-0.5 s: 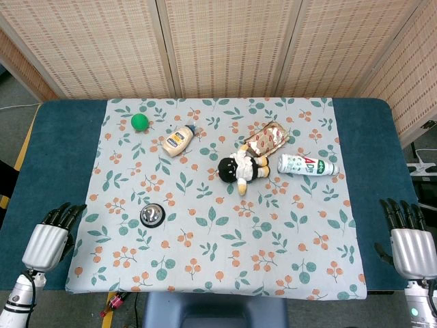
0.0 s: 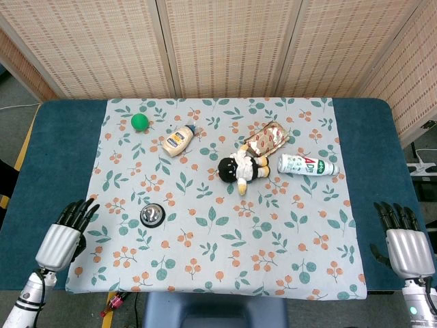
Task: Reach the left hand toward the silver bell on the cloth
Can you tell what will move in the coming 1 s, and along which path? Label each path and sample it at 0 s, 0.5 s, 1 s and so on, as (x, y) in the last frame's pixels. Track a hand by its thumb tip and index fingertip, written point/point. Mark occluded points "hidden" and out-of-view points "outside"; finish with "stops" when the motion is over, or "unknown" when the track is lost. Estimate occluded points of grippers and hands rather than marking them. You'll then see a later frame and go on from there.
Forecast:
left robot hand: (83, 236)/(99, 205) (139, 232)/(158, 206) (149, 232)/(167, 208)

